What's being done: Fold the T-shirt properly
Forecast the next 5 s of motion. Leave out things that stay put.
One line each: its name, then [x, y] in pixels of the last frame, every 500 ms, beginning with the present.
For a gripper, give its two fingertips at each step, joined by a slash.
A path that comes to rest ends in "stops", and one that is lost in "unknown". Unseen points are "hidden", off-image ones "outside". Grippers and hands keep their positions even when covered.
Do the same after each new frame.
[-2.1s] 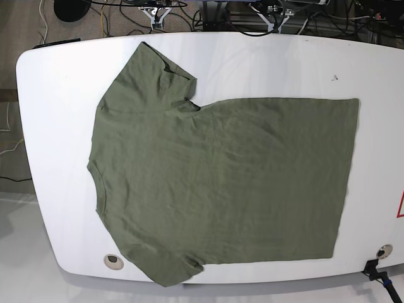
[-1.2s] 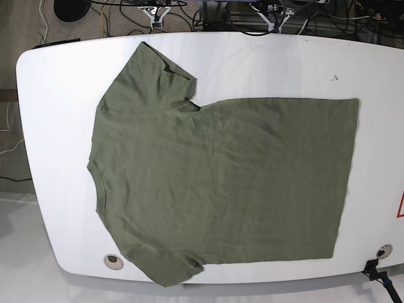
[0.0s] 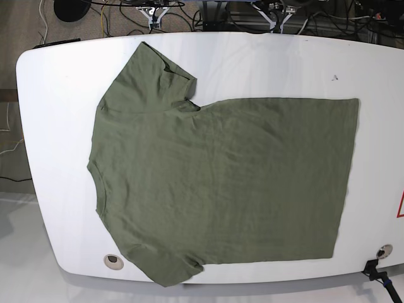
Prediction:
robot's left gripper: [271, 13]/[270, 13] [275, 10]/[274, 10] outside [300, 9]/[300, 9] [314, 5]/[313, 5] [335, 18]/[335, 18] [350, 55]/[346, 55] [360, 69]/[352, 70] [361, 77]/[353, 78] [357, 78]/[347, 79] [362, 76]/[352, 77]
robot's right gripper: [160, 4]/[159, 4] outside outside outside outside outside [104, 36]/[103, 37] [100, 87]/[90, 89] [95, 94]/[82, 94] [104, 99]/[92, 98] [108, 93]/[97, 92]

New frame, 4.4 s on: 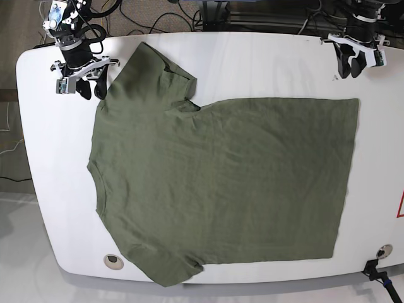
robot's left gripper: [354, 78]/[345, 79] [361, 76]/[352, 77] [363, 78]/[354, 79] [364, 77]/[355, 78] [364, 82]/[354, 84] [386, 92]/[379, 97] [368, 95]/[361, 98] [358, 97]/[357, 97] [353, 89]/[352, 90] [358, 91]/[348, 93] [366, 104]/[350, 110]
robot's right gripper: [102, 100]/[90, 99] [106, 94]/[95, 93] [111, 96]/[101, 93] [121, 97]/[111, 95] [132, 95]/[124, 94] [130, 91]/[130, 91] [132, 91]/[132, 91] stops

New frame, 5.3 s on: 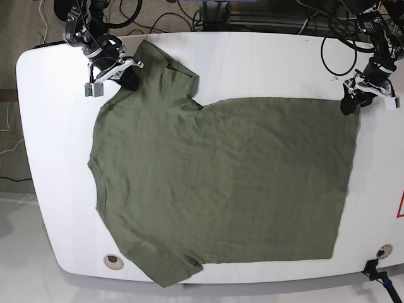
olive green T-shirt: [215, 172] [215, 172] [215, 172] [215, 172] [215, 165] [214, 146] [213, 136] [211, 146] [213, 163] [213, 170] [213, 175]
robot's left gripper: [364, 107]/[349, 114] [352, 116]/[337, 122] [343, 115]/[340, 117] [342, 115]/[342, 115] [345, 112]/[345, 112] [343, 82]/[343, 82] [337, 75]/[337, 75] [344, 119]/[344, 119] [341, 139]/[341, 139] [333, 154]/[333, 154] [332, 166]/[332, 166]
robot's right gripper: [133, 89]/[133, 89] [133, 89]/[133, 89] [133, 89]/[133, 89] [132, 89]/[132, 89] [130, 81]/[130, 81] [131, 57]/[130, 57] [128, 50]/[128, 50] [127, 92]/[126, 92] [119, 123]/[119, 123] [107, 147]/[107, 147] [113, 160]/[113, 160]

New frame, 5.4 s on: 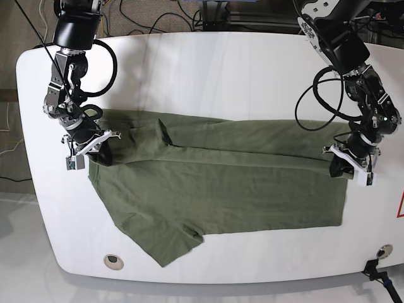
robot's left gripper: [336, 178]/[336, 178] [339, 177]/[329, 177] [363, 174]/[335, 170] [363, 160]/[333, 153] [366, 152]/[336, 144] [373, 148]/[343, 142] [371, 139]/[342, 134] [361, 142]/[334, 140] [353, 141]/[328, 140] [348, 138]/[341, 138] [345, 137]/[345, 137]
robot's right gripper: [109, 166]/[108, 166] [109, 164]/[105, 164] [99, 148]/[79, 150] [85, 127]/[64, 128] [93, 121]/[73, 122] [98, 118]/[78, 117] [90, 118]/[89, 118] stops

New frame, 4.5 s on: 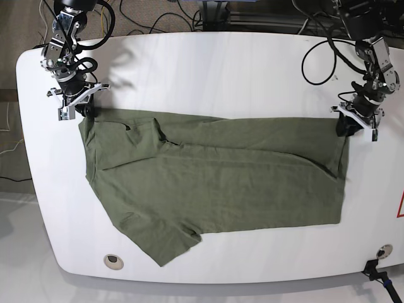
olive green T-shirt: [211, 177] [211, 175] [211, 163] [210, 142] [214, 123] [218, 117] stops
robot's left gripper: [348, 138]/[341, 138] [345, 137]/[345, 137] [345, 123]/[344, 123] [343, 96]/[342, 96] [351, 68]/[351, 68] [355, 73]/[353, 73] [381, 100]/[364, 94] [380, 149]/[363, 145] [371, 167]/[355, 167] [364, 165]/[351, 167] [359, 166]/[345, 169]
robot's right gripper: [90, 118]/[89, 118] [90, 118]/[89, 118] [90, 107]/[89, 107] [94, 79]/[92, 80] [98, 54]/[97, 54] [99, 57]/[95, 58] [102, 73]/[88, 76] [93, 132]/[79, 134] [104, 168]/[92, 169] [110, 179]/[99, 179] [123, 170]/[112, 170]

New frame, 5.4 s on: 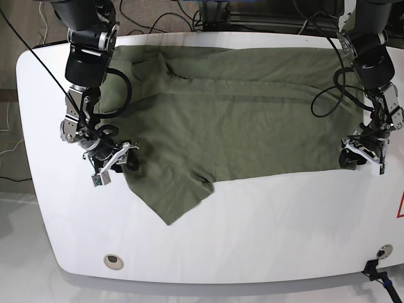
olive green T-shirt: [219, 117] [219, 117] [219, 117] [219, 117] [217, 117] [215, 118] [214, 110] [212, 96] [212, 84] [214, 77] [213, 73]
robot's left gripper: [359, 166]/[345, 168] [363, 165]/[350, 168] [366, 163]/[353, 167] [355, 165]/[343, 169] [344, 166]/[342, 166] [344, 167]/[344, 167] [345, 161]/[344, 161] [355, 141]/[354, 141] [359, 110]/[359, 109] [361, 94]/[360, 94] [375, 106]/[351, 99]
robot's right gripper: [134, 170]/[123, 171] [129, 169]/[128, 169] [129, 169]/[128, 169] [129, 168]/[128, 168] [129, 168]/[128, 168] [124, 168]/[123, 168] [114, 166]/[113, 167] [113, 136]/[112, 136] [113, 105]/[112, 105] [116, 89]/[115, 89] [121, 80]/[105, 88]

